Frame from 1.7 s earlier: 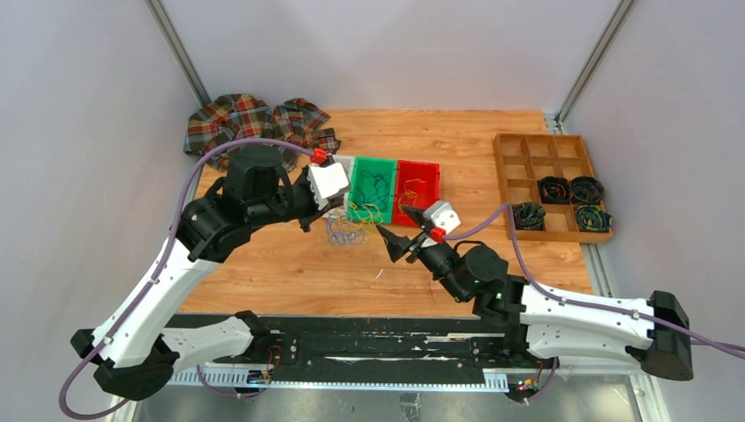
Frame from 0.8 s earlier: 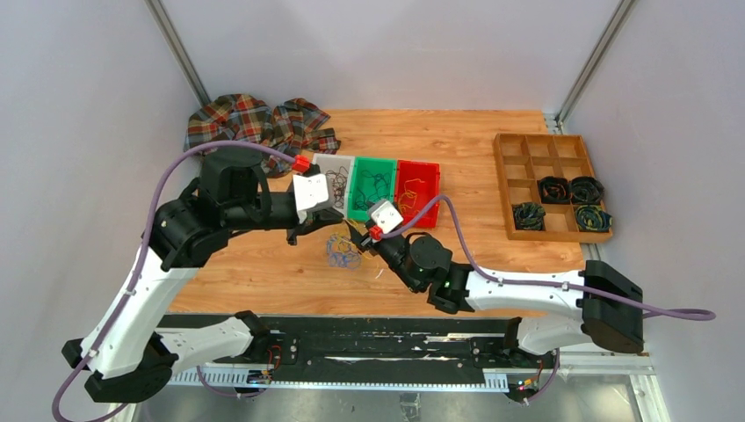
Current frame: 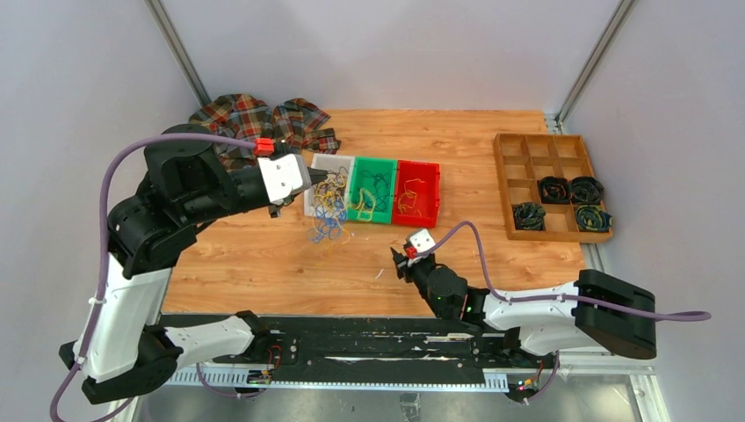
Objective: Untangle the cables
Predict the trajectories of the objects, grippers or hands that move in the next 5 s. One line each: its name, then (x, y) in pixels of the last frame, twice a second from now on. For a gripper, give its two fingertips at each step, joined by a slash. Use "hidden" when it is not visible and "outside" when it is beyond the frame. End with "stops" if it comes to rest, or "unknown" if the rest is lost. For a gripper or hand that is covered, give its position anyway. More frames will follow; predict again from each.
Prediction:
yellow cable: (347, 203) (349, 223) (348, 234) (355, 225) (359, 219) (356, 226) (354, 231) (360, 225) (384, 198) (412, 194) (414, 194)
yellow cable: (331, 207) (334, 230) (341, 244) (359, 248) (372, 248) (376, 245) (380, 243) (384, 245) stops
blue cable: (326, 224) (327, 241) (333, 254) (359, 268) (377, 269) (382, 258) (385, 248) stops
blue cable: (328, 228) (330, 246) (337, 258) (363, 272) (382, 277) (388, 269) (393, 262) stops
robot's left gripper: (329, 175)/(329, 175) (327, 194)/(327, 194) (337, 212)/(337, 212) (334, 203)/(334, 203) (332, 192)/(332, 192) (334, 214)/(334, 214) (332, 218)/(332, 218) (335, 211)/(335, 211) (363, 179)/(363, 179) (401, 160)/(401, 160) (412, 164)/(412, 164)
robot's right gripper: (390, 246)/(404, 239) (368, 230)/(391, 211) (320, 247)/(335, 221) (340, 240)/(344, 236) (367, 264)/(381, 250) (374, 231)/(393, 206) (368, 234)/(384, 206) (379, 223)/(399, 195) (400, 194)/(422, 182) (456, 195)/(484, 195) (463, 202)/(491, 204)

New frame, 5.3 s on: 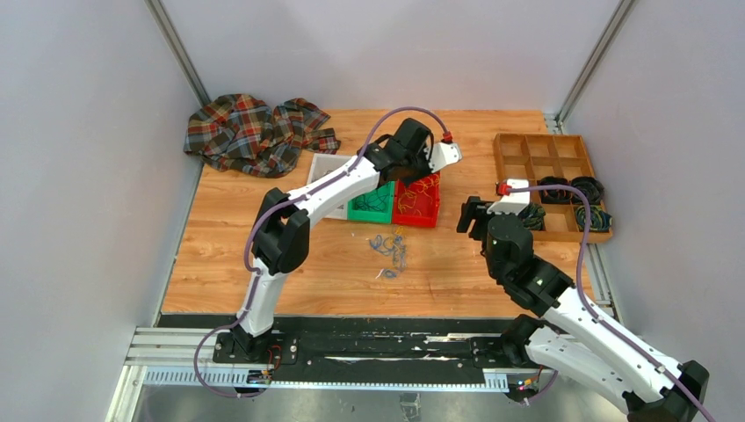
yellow cable: (390, 247) (390, 247) (390, 247) (385, 250) (372, 258) stops
blue cable: (384, 247) (384, 247) (384, 247) (376, 251) (358, 260) stops
blue cable: (395, 260) (395, 260) (394, 260) (390, 265) (380, 274) stops
robot's left gripper: (418, 173)/(418, 173) (419, 169)/(426, 189) (374, 158)/(388, 189) (328, 192)/(344, 223) (321, 195)/(336, 227) (315, 193)/(331, 224) (317, 195)/(333, 226) (311, 192)/(329, 220) (306, 187)/(326, 213) (313, 201)/(329, 228) (319, 209)/(333, 236)
robot's right gripper: (465, 203)/(492, 205) (463, 209)/(490, 210) (417, 226)/(441, 222) (360, 264)/(376, 253) (360, 265)/(375, 251) (355, 257)/(365, 247) (355, 246)/(356, 245) (354, 240)/(364, 231) (356, 247)/(360, 245) (354, 239)/(354, 239) (353, 245)/(363, 237)

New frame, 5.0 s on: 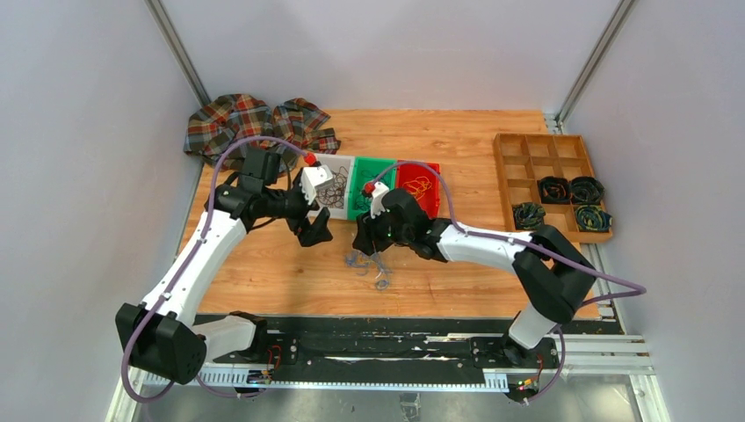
yellow cable: (369, 260) (369, 260) (361, 257) (354, 263) (348, 265) (345, 258) (342, 240) (342, 221) (343, 202) (332, 172) (299, 113)
blue cable: (359, 261) (357, 261) (351, 262) (348, 270) (344, 270) (343, 265) (341, 249) (343, 242) (349, 240) (366, 254) (375, 266)
blue cable: (378, 273) (378, 273) (369, 267) (360, 271) (352, 272) (349, 267) (346, 252) (348, 247) (353, 248) (368, 272) (380, 275)
robot's left gripper: (319, 209)/(333, 237) (319, 210)/(332, 238) (322, 213)/(333, 242) (336, 225)/(339, 247) (342, 238)/(342, 258) (342, 248)/(342, 248) (337, 221)/(337, 221) (340, 220)/(340, 220) (339, 205)/(339, 205) (331, 169)/(331, 169) (300, 94)/(300, 94)
robot's right gripper: (353, 245)/(364, 238) (355, 247)/(357, 246) (349, 242)/(350, 241) (345, 246)/(345, 246) (342, 248)/(342, 247) (341, 245)/(344, 237) (342, 253)/(352, 233) (323, 221)/(333, 209) (340, 234)/(343, 231) (366, 268)/(371, 262) (372, 278)/(378, 271)

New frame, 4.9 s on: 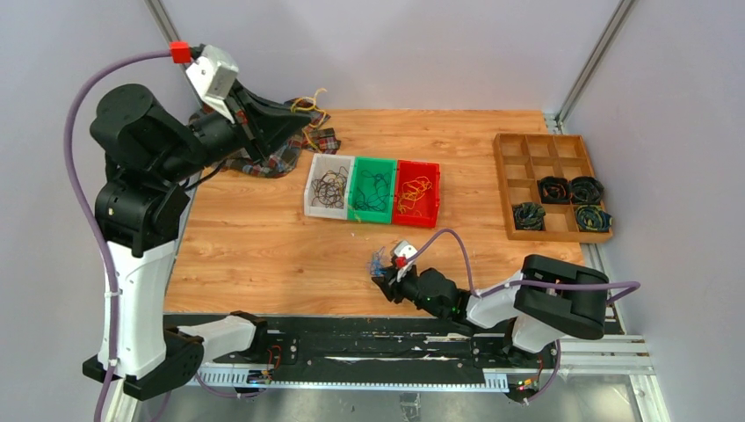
yellow cable: (312, 121) (281, 105) (342, 172) (387, 167) (412, 163) (422, 154) (425, 150) (421, 164) (418, 177) (416, 187) (414, 196)
robot's left gripper: (310, 114)/(310, 114) (280, 66)/(281, 66) (352, 126)/(352, 126) (404, 120)/(405, 120) (430, 109)/(430, 109) (435, 86)/(435, 86) (436, 99)/(436, 99) (439, 106)/(439, 106) (442, 119)/(442, 119) (427, 153)/(427, 153) (451, 187)/(451, 187)
robot's right gripper: (371, 277)/(377, 270) (372, 285)/(385, 272) (377, 235)/(400, 219) (425, 216)/(451, 211) (438, 215)/(463, 212) (440, 217)/(464, 215) (443, 218)/(467, 216) (449, 218)/(472, 216) (450, 220)/(474, 219) (456, 219)/(479, 219) (459, 220)/(483, 220)

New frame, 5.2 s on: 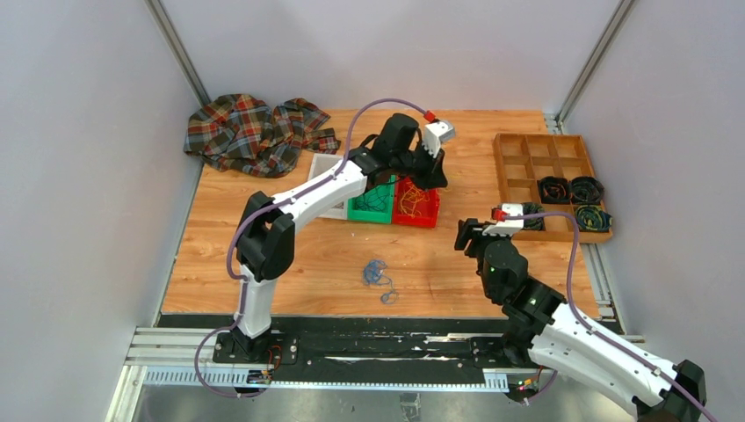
robot's left gripper: (446, 184)/(446, 184) (421, 176)/(421, 176) (426, 192)/(426, 193) (412, 182)/(426, 207) (396, 162)/(410, 187) (374, 190)/(387, 199) (382, 193)/(392, 199) (400, 189)/(400, 189) (424, 182)/(424, 182) (409, 180)/(420, 192) (397, 147)/(420, 169)

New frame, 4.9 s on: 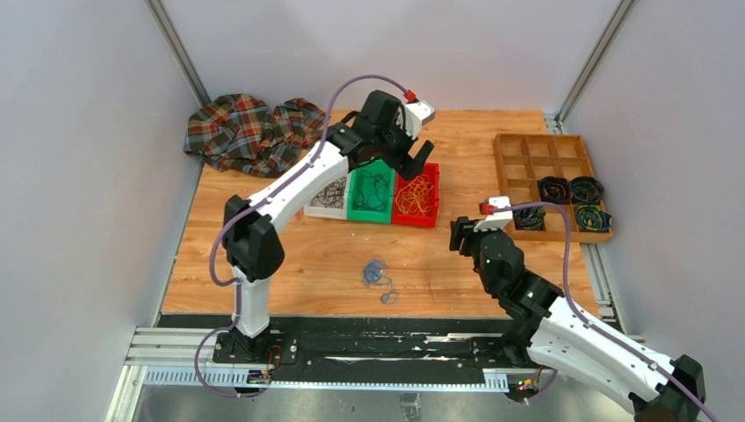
blue cable: (374, 273) (374, 273) (368, 274) (353, 252) (343, 252) (340, 249) (342, 238) (357, 238) (320, 210) (295, 185) (335, 187)
blue cable: (383, 286) (383, 286) (382, 284) (361, 262) (352, 266) (353, 261) (359, 253) (374, 242) (400, 243) (419, 245) (413, 242)
robot's left gripper: (400, 150)/(422, 172) (314, 161)/(342, 183) (302, 201)/(324, 227) (314, 214)/(329, 241) (336, 243)/(338, 260) (336, 248)/(336, 249) (333, 228)/(333, 228) (323, 220)/(323, 220) (297, 178)/(297, 178) (275, 150)/(276, 151) (328, 162)/(328, 162)
robot's right gripper: (452, 221)/(474, 219) (386, 261)/(403, 246) (373, 268)/(374, 267) (363, 246)/(364, 245) (351, 246)/(352, 246) (350, 245)/(351, 245) (380, 229)/(381, 229) (403, 225)/(404, 225) (417, 229)/(418, 229) (436, 240)/(437, 239) (430, 229)/(431, 228)

